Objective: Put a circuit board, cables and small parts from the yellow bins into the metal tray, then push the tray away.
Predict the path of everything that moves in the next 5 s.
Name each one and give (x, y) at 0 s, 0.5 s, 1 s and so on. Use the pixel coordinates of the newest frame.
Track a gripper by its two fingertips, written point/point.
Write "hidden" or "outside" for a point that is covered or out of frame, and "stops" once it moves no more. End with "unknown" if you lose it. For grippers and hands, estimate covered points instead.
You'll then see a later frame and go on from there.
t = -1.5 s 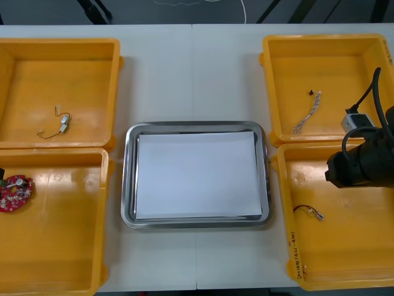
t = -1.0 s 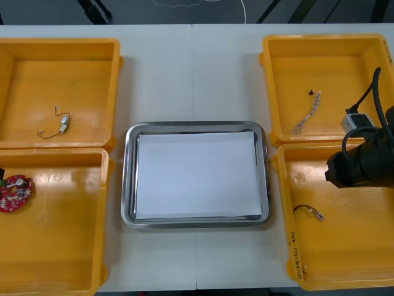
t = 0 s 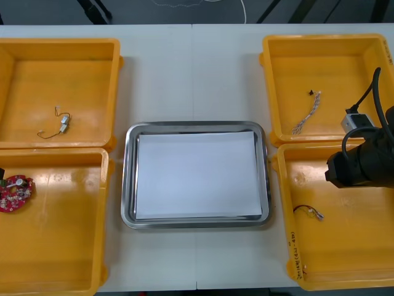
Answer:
robot's left gripper: (5, 175)/outside (5, 175)/outside (5, 175)/outside (5, 175)/outside (5, 175)/outside (5, 175)/outside (5, 175)/outside (5, 175)/outside (5, 175)/outside (5, 175)/outside (6, 184)/outside
robot's right gripper: (323, 178)/(345, 177) (323, 178)/(345, 177) (323, 178)/(345, 177) (323, 178)/(345, 177) (323, 178)/(345, 177) (323, 178)/(345, 177) (323, 178)/(345, 177) (323, 178)/(345, 177) (323, 178)/(345, 177) (324, 178)/(345, 178) (330, 192)/(350, 188)

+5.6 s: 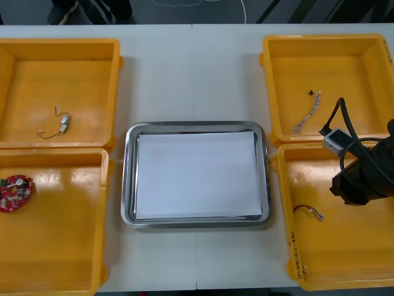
red round circuit board: (13, 194) (13, 194) (13, 194) (13, 194) (13, 194) (13, 194) (13, 194) (13, 194) (12, 194) (9, 194) (10, 201)
red, black and yellow cable: (302, 232) (302, 232) (302, 232) (302, 232) (302, 232) (302, 232) (302, 232) (303, 231) (315, 225) (333, 218) (343, 219)
robot's left gripper: outside outside outside outside outside outside outside (1, 204)/outside (3, 204)/outside (2, 199)/(1, 194) outside
robot's right gripper: (329, 191)/(344, 178) (319, 201)/(333, 188) (314, 211)/(327, 198) (310, 216)/(323, 202) (306, 217)/(319, 204) (306, 221)/(319, 209) (308, 219)/(315, 213) (311, 218)/(313, 216) (331, 215)/(333, 213) (360, 213)/(363, 211) (373, 222)/(376, 221)

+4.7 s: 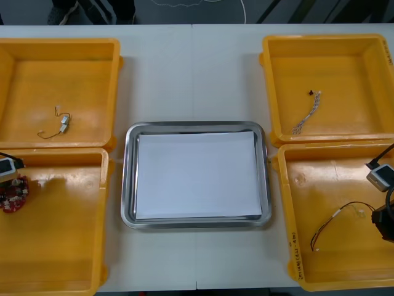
red round circuit board: (9, 194) (10, 206) (23, 216) (35, 221) (40, 222) stops
robot's left gripper: (2, 199)/(1, 195) outside (9, 225)/(8, 219) (26, 230)/(25, 225) (24, 232)/(21, 224) (24, 239)/(18, 221) (12, 234)/(1, 218) (19, 214)/(0, 207) (25, 197)/(2, 205) (33, 193)/(12, 202) (42, 198)/(22, 207)
robot's right gripper: (369, 218)/(372, 217) (374, 222)/(377, 220) (364, 226)/(381, 218) (358, 222)/(378, 221) (351, 208)/(372, 214) (340, 208)/(358, 222) (332, 209)/(350, 221) (326, 210)/(342, 224) (324, 209)/(339, 223) (332, 215)/(332, 216) (331, 216)/(332, 216)

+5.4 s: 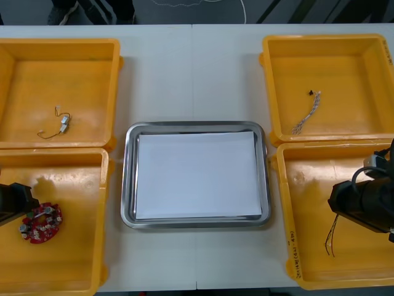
red round circuit board: (41, 223) (41, 223) (41, 223) (37, 225) (33, 228) (30, 205) (33, 181) (45, 168) (71, 161) (110, 164) (135, 177)
red, black and yellow cable: (342, 215) (340, 213) (331, 216) (320, 204) (303, 195) (299, 192) stops
robot's left gripper: (40, 203)/(20, 213) (42, 207)/(22, 216) (41, 211)/(24, 219) (34, 214)/(30, 216) (30, 216)/(27, 217) (25, 194)/(21, 195) (31, 168)/(27, 169) (33, 154)/(29, 155) (69, 148)/(65, 150) (107, 152)/(103, 153) (134, 163)/(130, 163)
robot's right gripper: (333, 209)/(333, 209) (329, 205)/(330, 205) (322, 209)/(322, 209) (306, 195)/(306, 195) (294, 188)/(294, 187) (290, 183)/(290, 183) stops

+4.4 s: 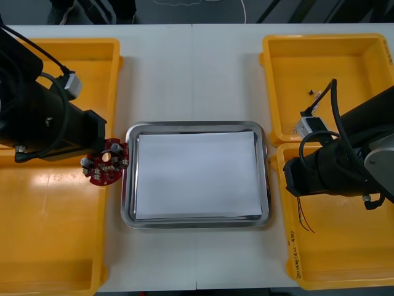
red round circuit board: (105, 162) (130, 174) (151, 186) (159, 191) (162, 191) (160, 196) (160, 199) stops
red, black and yellow cable: (299, 192) (299, 192) (298, 192) (298, 193) (298, 193) (298, 193) (298, 193) (298, 193) (296, 191) (291, 186) (287, 180)
robot's left gripper: (101, 150)/(97, 151) (127, 159)/(123, 160) (146, 178)/(142, 178) (157, 181)/(153, 181) (158, 180)/(154, 180) (157, 185)/(153, 185) (158, 186)/(154, 186) (164, 190)/(149, 188) (166, 185)/(146, 182) (151, 150)/(129, 150) (121, 130)/(98, 133)
robot's right gripper: (290, 183)/(290, 183) (290, 183)/(290, 183) (290, 183)/(290, 183) (289, 184)/(290, 184) (289, 184)/(290, 184) (289, 184)/(290, 184) (289, 184)/(290, 184) (289, 184)/(290, 184) (289, 184)/(290, 184) (288, 185)/(288, 185) (281, 180)/(282, 180)

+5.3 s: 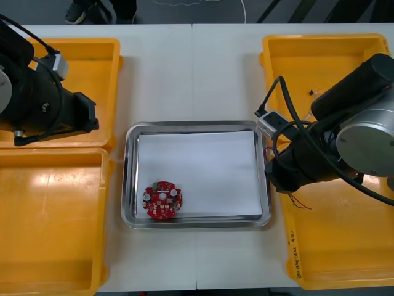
red, black and yellow cable: (281, 176) (261, 175) (245, 173) hidden hidden (214, 191) stops
robot's left gripper: (98, 127)/(76, 131) (63, 119)/(40, 120) (50, 110)/(27, 113) (60, 97)/(40, 98) (65, 98)/(46, 96) (72, 111)/(55, 106) (77, 117)/(60, 113) (74, 119)/(57, 115) (77, 118)/(61, 115) (72, 117)/(68, 117) (70, 115)/(66, 114)
robot's right gripper: (270, 175)/(271, 175) (252, 175)/(252, 174) (227, 174)/(227, 174) (211, 186)/(211, 186) (210, 195)/(210, 194) (210, 199)/(210, 199) (209, 203)/(209, 197) (208, 207)/(208, 188) (224, 186)/(226, 167) (247, 146)/(253, 128) (266, 119)/(276, 103)

